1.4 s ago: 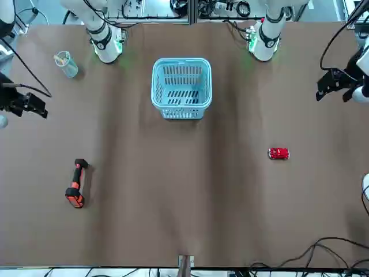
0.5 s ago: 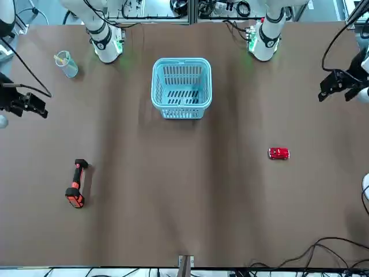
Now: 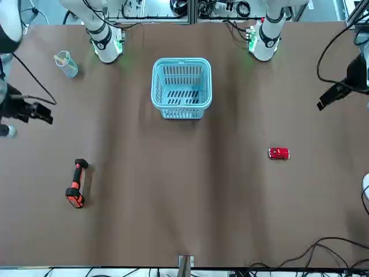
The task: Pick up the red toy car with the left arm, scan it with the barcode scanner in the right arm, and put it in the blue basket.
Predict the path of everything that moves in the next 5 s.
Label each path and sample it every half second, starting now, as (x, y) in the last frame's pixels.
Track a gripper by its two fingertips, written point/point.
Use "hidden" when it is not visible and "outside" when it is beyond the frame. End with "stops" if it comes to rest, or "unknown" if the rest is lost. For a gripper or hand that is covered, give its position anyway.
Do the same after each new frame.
red toy car: (278, 154) (278, 154) (278, 154) (278, 154) (278, 154) (278, 154) (278, 152) (274, 154) (264, 149) (235, 149) (212, 144)
black and orange barcode scanner: (77, 184) (77, 184) (77, 184) (77, 184) (77, 184) (77, 184) (77, 184) (77, 184) (78, 181) (89, 172) (106, 161)
left gripper: (51, 124)/(53, 118) (61, 143)/(63, 136) (71, 162)/(73, 155) (80, 179)/(81, 170) (83, 183)/(84, 175) (86, 185)/(87, 178) (86, 185)/(86, 178) (85, 183)/(85, 178) (86, 181)/(86, 176) (95, 172)/(95, 167) (112, 161)/(112, 155)
right gripper: (321, 111)/(317, 104) (313, 127)/(308, 121) (305, 143)/(300, 137) (297, 156)/(292, 150) (289, 160)/(285, 150) (285, 163)/(281, 149) (284, 159)/(281, 147) (279, 161)/(277, 149) (269, 158)/(268, 145) (240, 158)/(239, 144) (216, 154)/(215, 140)

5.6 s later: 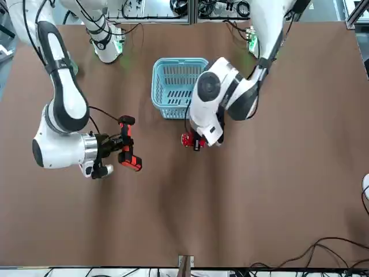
red toy car: (193, 141) (189, 144) (184, 141) (184, 141) (183, 140) (182, 130) (181, 101) (180, 78) (181, 85) (180, 91) (180, 95)
black and orange barcode scanner: (129, 144) (134, 132) (153, 119) (152, 120) (148, 122) (128, 130) (81, 149) (54, 172) (64, 181) (72, 179) (78, 177)
left gripper: (133, 144)/(132, 139) (138, 134)/(137, 128) (157, 122)/(156, 115) (156, 123)/(154, 117) (152, 124)/(150, 118) (132, 131)/(131, 125) (86, 148)/(86, 141) (62, 171)/(62, 164) (71, 179)/(72, 173) (79, 177)/(80, 171) (85, 176)/(85, 171)
right gripper: (196, 150)/(195, 136) (191, 152)/(190, 139) (186, 148)/(185, 136) (185, 148)/(185, 136) (184, 147)/(184, 134) (183, 137)/(183, 125) (179, 107)/(181, 96) (177, 83)/(180, 73) (178, 90)/(182, 81) (177, 95)/(183, 88) (176, 100)/(183, 93)

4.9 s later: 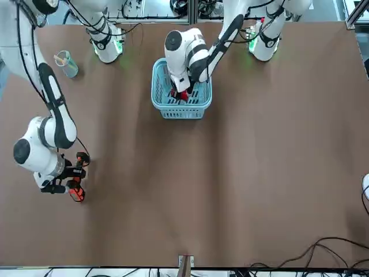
left gripper: (85, 176)/(85, 171) (85, 176)/(86, 171) (82, 179)/(82, 170) (65, 185)/(66, 175) (50, 155)/(52, 148) (47, 136)/(48, 130) (42, 126)/(44, 120) (39, 120)/(42, 113) (37, 117)/(40, 111) (34, 112)/(36, 105) (33, 108)/(35, 102)
right gripper: (176, 99)/(183, 92) (176, 101)/(183, 93) (177, 102)/(184, 95) (177, 102)/(184, 95) (177, 102)/(184, 95) (177, 102)/(184, 95) (176, 102)/(186, 96) (175, 102)/(186, 96) (174, 98)/(181, 92) (180, 92)/(175, 88) (204, 108)/(199, 105)

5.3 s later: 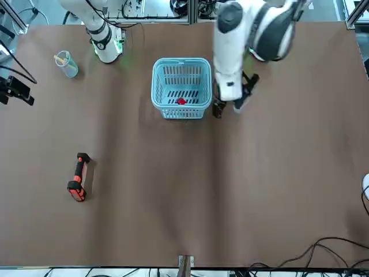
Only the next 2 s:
left gripper: (32, 106)/(34, 99) (26, 99)/(28, 93) (27, 98)/(29, 91) (29, 98)/(31, 91) (31, 98)/(33, 92)
right gripper: (219, 118)/(214, 115) (258, 126)/(253, 118) (288, 112)/(285, 105) (306, 104)/(304, 98) (318, 105)/(317, 98)

